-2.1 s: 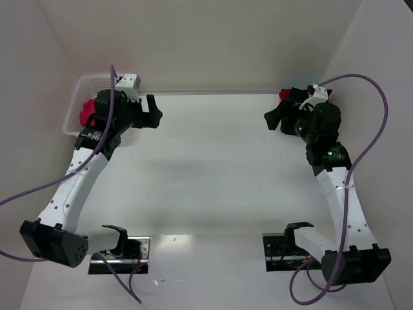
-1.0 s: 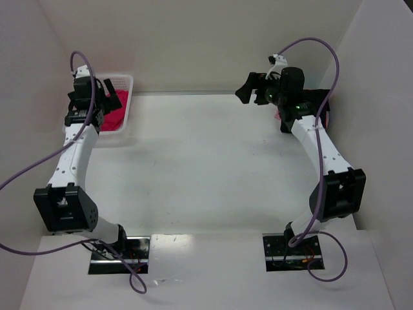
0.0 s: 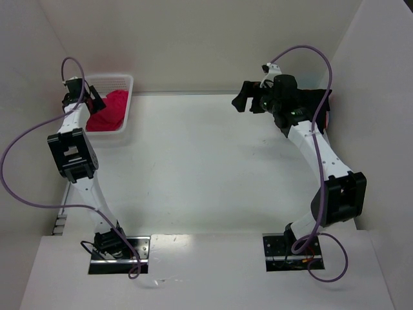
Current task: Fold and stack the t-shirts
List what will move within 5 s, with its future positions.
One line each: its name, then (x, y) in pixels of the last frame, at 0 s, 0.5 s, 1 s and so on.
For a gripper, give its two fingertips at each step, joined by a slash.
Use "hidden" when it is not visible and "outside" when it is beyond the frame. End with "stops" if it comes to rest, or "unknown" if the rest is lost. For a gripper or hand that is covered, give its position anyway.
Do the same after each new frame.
red t-shirt: (105, 112) (105, 112) (105, 101) (118, 94) (154, 138) (171, 164) (171, 164) (171, 164) (172, 163) (181, 143) (205, 112)
robot's left gripper: (84, 117)/(100, 107) (94, 123)/(105, 117) (94, 105)/(94, 105) (99, 35)/(99, 35) (138, 92)/(138, 92) (158, 126)/(173, 131) (157, 113)/(178, 117) (113, 130)/(136, 122) (105, 134)/(128, 124) (104, 134)/(127, 124) (151, 127)/(170, 129)
robot's right gripper: (233, 102)/(251, 101) (233, 102)/(251, 101) (232, 101)/(251, 100) (235, 107)/(253, 104) (230, 132)/(247, 120) (226, 130)/(242, 122) (211, 131)/(226, 124) (169, 138)/(184, 127) (156, 163)/(170, 150) (169, 146)/(169, 146) (198, 68)/(198, 68)

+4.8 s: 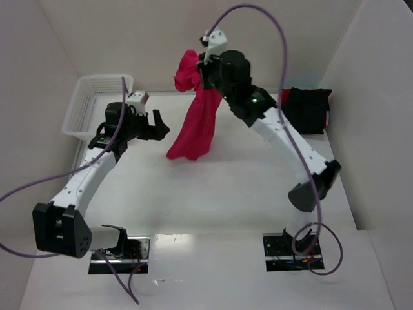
red t-shirt: (197, 110) (214, 115) (226, 118) (216, 101) (203, 76) (219, 80) (220, 74) (221, 71) (221, 79) (227, 125) (229, 146)
robot's left gripper: (152, 127)/(170, 129) (206, 127)/(214, 137) (234, 138)/(238, 153) (216, 145)/(225, 158) (176, 115)/(193, 125) (202, 129)/(208, 132) (197, 106)/(197, 106) (135, 55)/(135, 55) (125, 55)/(125, 55) (143, 82)/(143, 82) (165, 121)/(165, 121)
robot's right gripper: (198, 68)/(198, 68) (212, 60)/(212, 60) (222, 58)/(222, 58) (216, 75)/(216, 75) (205, 32)/(205, 32) (216, 29)/(216, 29) (241, 39)/(241, 39) (302, 35)/(302, 35) (299, 31)/(299, 31) (308, 52)/(308, 52) (293, 89)/(293, 89)

